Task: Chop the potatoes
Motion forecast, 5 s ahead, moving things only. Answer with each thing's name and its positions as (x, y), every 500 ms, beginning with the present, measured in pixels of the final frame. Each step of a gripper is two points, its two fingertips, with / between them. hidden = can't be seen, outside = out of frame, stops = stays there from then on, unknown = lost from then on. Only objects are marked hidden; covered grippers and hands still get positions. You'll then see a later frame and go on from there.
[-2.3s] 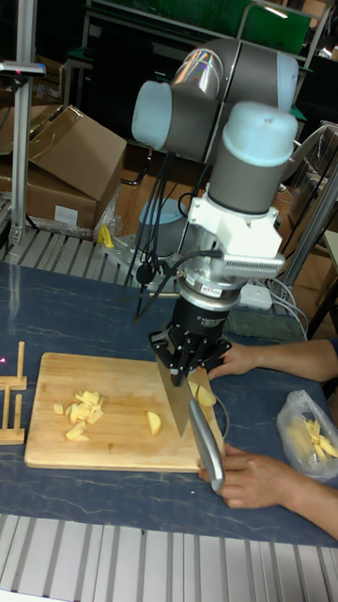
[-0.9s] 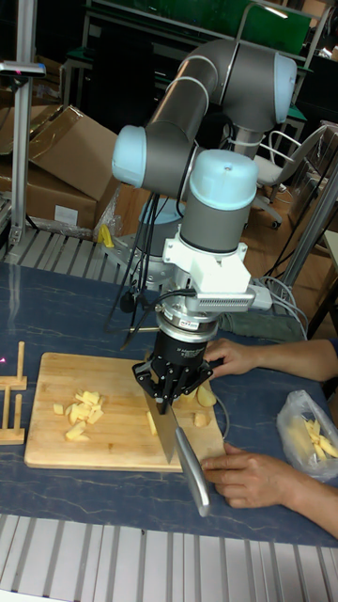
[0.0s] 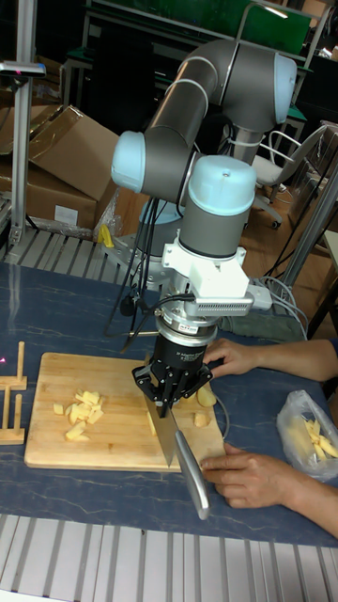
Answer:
steel cleaver: (171, 437) (171, 437) (171, 437) (171, 437) (171, 437) (172, 437) (172, 438) (172, 440) (171, 441) (170, 443) (170, 445)
black two-finger gripper: (162, 417)/(165, 416) (162, 417)/(165, 416) (162, 418)/(165, 417) (162, 417)/(166, 416) (162, 417)/(166, 416) (163, 417)/(166, 416) (163, 418)/(167, 417) (163, 420)/(167, 418) (162, 421)/(166, 420) (162, 423)/(166, 422) (162, 425)/(165, 424)

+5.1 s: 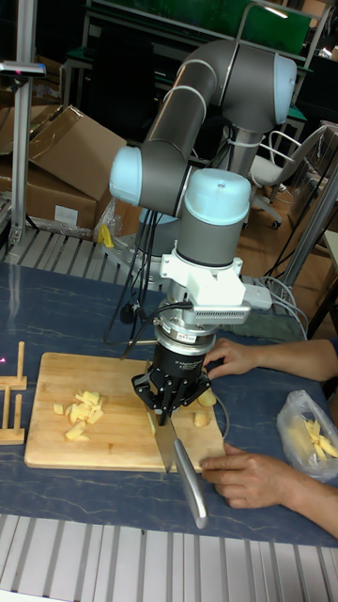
steel cleaver: (170, 445) (174, 441) (180, 437) (180, 437) (179, 439) (177, 440) (177, 443) (177, 445) (179, 438) (181, 430) (181, 434)
black two-finger gripper: (162, 425)/(165, 424) (166, 422)/(170, 420) (172, 417)/(175, 416) (171, 417)/(175, 416) (170, 419)/(173, 418) (168, 421)/(172, 419) (168, 424)/(171, 423) (167, 427)/(171, 426) (169, 418)/(173, 417) (171, 409)/(175, 408) (171, 413)/(175, 412)

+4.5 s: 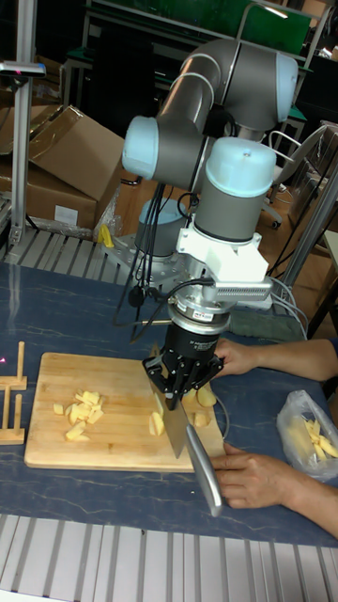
steel cleaver: (181, 430) (181, 434) (181, 437) (182, 441) (182, 442) (181, 444) (180, 445) (179, 440) (178, 437) (178, 439) (177, 440)
black two-finger gripper: (171, 409)/(175, 408) (171, 413)/(175, 412) (171, 417)/(175, 416) (172, 421)/(175, 420) (172, 422)/(175, 421) (171, 424)/(174, 423) (169, 426)/(173, 425) (169, 421)/(173, 419) (169, 417)/(173, 416) (169, 418)/(172, 417) (168, 420)/(172, 419)

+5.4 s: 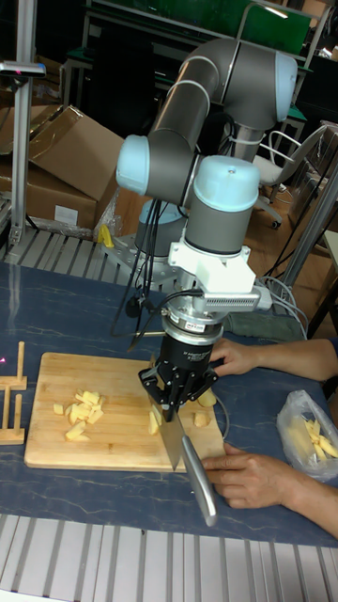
steel cleaver: (177, 442) (176, 443) (176, 445) (175, 446) (175, 447) (177, 442) (179, 438) (179, 435) (178, 435) stops
black two-finger gripper: (168, 422)/(172, 421) (167, 424)/(171, 422) (167, 425)/(170, 424) (166, 427)/(170, 426) (166, 428)/(169, 426) (168, 423)/(171, 422) (169, 418)/(173, 417) (170, 415)/(174, 414) (169, 415)/(173, 414) stops

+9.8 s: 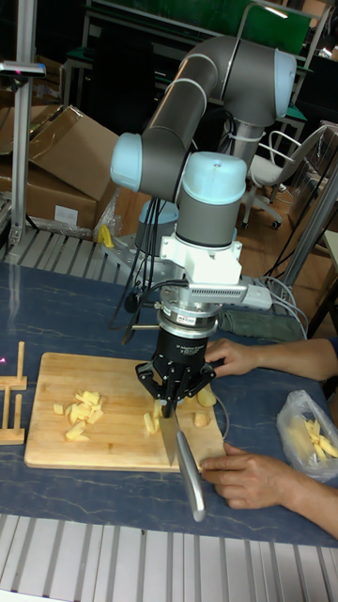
steel cleaver: (173, 438) (173, 440) (172, 441) (171, 440) (170, 440) (177, 438) (183, 435) (186, 430) (188, 427) stops
black two-finger gripper: (166, 418)/(170, 417) (166, 420)/(170, 419) (166, 420)/(170, 420) (165, 420)/(168, 420) (163, 420)/(167, 419) (170, 418)/(173, 417) (174, 415)/(178, 414) (176, 411)/(180, 410) (176, 410)/(180, 408) stops

